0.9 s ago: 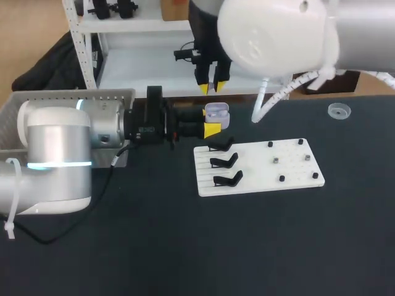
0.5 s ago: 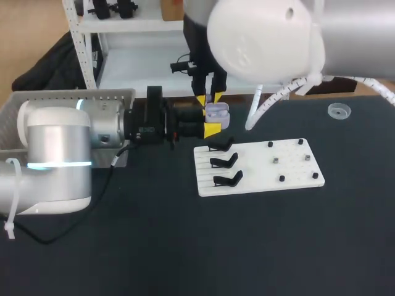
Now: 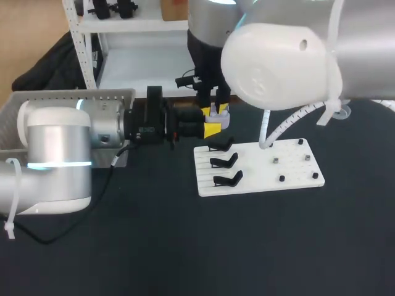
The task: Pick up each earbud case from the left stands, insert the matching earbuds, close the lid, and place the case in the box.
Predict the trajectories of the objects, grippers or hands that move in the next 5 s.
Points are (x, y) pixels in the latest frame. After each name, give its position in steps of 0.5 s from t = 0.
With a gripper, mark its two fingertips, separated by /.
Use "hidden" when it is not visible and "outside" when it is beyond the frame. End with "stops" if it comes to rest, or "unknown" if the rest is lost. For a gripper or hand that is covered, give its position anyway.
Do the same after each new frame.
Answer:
lavender earbud case: (217, 117) (217, 117) (217, 117) (217, 117) (217, 117) (217, 117) (217, 117) (217, 117) (217, 117) (217, 119) (189, 94)
robot's left gripper: (218, 114)/(219, 121) (218, 114)/(219, 121) (218, 114)/(219, 121) (219, 114)/(219, 121) (218, 114)/(219, 121) (218, 114)/(219, 121) (218, 114)/(219, 121) (218, 114)/(219, 121) (218, 114)/(219, 121) (218, 114)/(219, 121) (189, 86)/(190, 94)
robot's right gripper: (210, 108)/(218, 107) (211, 106)/(218, 104) (211, 109)/(218, 107) (211, 109)/(218, 107) (210, 111)/(217, 110) (206, 113)/(219, 109) (204, 100)/(219, 96) (218, 86)/(234, 84) (219, 100)/(233, 98) (218, 100)/(234, 99) (229, 93)/(250, 96)

